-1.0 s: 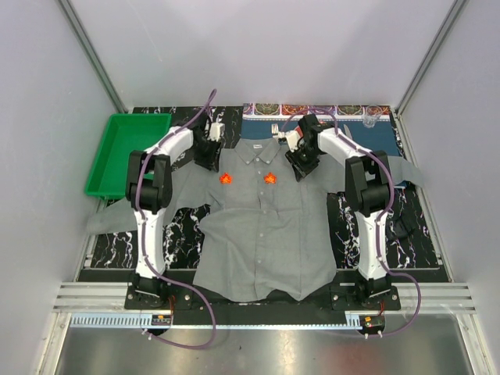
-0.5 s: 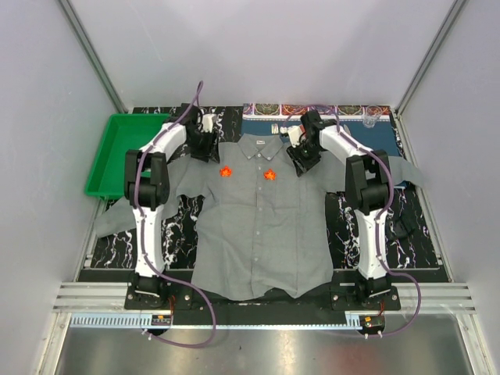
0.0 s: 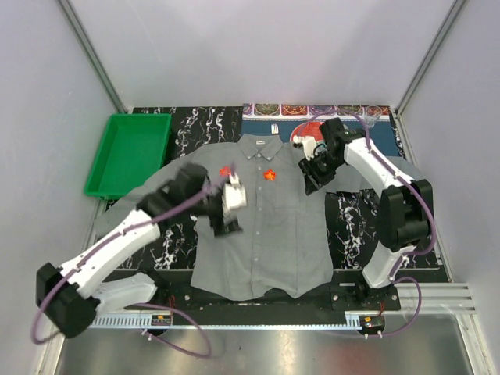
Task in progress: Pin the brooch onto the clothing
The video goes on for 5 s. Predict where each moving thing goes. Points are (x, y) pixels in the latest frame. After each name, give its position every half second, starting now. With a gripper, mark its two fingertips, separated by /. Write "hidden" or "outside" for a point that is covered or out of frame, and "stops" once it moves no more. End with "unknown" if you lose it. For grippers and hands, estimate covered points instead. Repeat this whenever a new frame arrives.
robot's left gripper: (242, 204)/(244, 229) (289, 269)/(277, 291) (300, 274)/(294, 285) (300, 278)/(289, 295) (305, 285)/(299, 294) (301, 248)/(301, 249) (296, 236)/(296, 254) (263, 253)/(254, 274) (226, 253)/(218, 273) (217, 271)/(204, 285) (211, 277)/(211, 277)
robot's right gripper: (308, 193)/(313, 189) (327, 199)/(333, 198) (328, 203)/(335, 202) (329, 203)/(335, 202) (329, 207)/(335, 206) (329, 207)/(336, 206) (329, 207)/(336, 206) (316, 223)/(323, 218) (313, 230)/(318, 220) (310, 235)/(313, 227) (312, 233)/(312, 233)

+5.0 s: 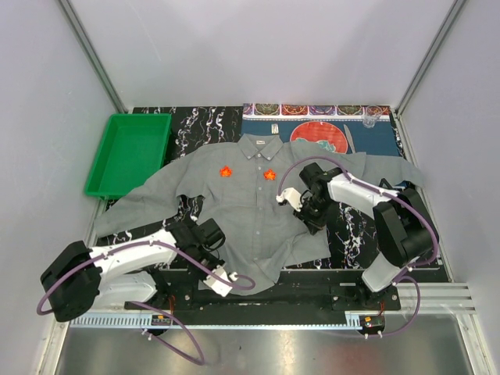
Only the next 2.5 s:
robot's left gripper: (211, 277)/(211, 277) (208, 277)/(208, 277) (208, 280)/(196, 290) (215, 283)/(203, 291) (212, 285)/(212, 285) (200, 287)/(198, 288)
robot's right gripper: (312, 233)/(312, 233) (317, 236)/(317, 236) (321, 267)/(321, 267) (320, 269)/(320, 269) (321, 270)/(321, 270) (326, 283)/(324, 281)

